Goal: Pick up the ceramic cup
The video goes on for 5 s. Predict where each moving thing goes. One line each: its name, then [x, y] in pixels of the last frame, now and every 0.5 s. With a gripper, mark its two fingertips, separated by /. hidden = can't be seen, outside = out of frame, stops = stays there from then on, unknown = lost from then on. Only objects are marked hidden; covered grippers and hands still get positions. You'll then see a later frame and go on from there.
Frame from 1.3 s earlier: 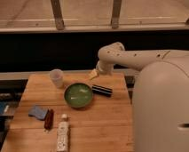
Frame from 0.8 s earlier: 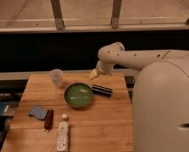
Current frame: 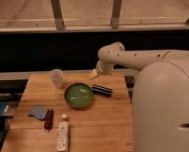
robot's right gripper: [90, 79]/[107, 75] [90, 79]/[107, 75] [89, 77]/[106, 73] [76, 72]/[92, 66] [63, 73]/[79, 65] [64, 73]/[80, 65] [58, 74]/[73, 65] [56, 76]/[71, 69] [55, 78]/[69, 71] [54, 78]/[67, 72] [56, 79]/[62, 75]

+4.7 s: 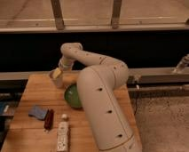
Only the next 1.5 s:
translucent plastic cup: [57, 78] [55, 80] [53, 80] [55, 72]
robot's right gripper: [54, 79]/[64, 73] [57, 78]/[59, 76] [57, 76]/[57, 75] [57, 69]/[58, 69]

